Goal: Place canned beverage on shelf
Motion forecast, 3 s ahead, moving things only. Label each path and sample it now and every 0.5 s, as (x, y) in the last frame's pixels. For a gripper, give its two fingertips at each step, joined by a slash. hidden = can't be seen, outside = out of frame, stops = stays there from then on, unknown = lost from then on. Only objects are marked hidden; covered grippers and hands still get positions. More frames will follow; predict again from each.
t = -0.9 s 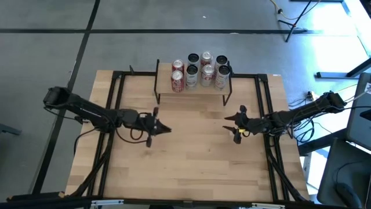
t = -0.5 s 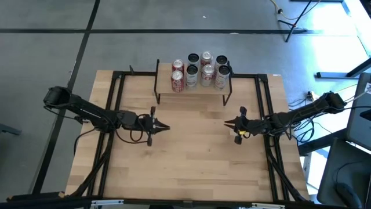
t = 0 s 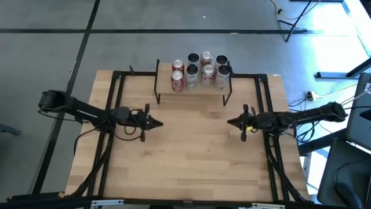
robot's left gripper: (164, 124)/(164, 125) (158, 123)/(158, 123) (153, 122)/(152, 123) (147, 119)/(147, 119) stops

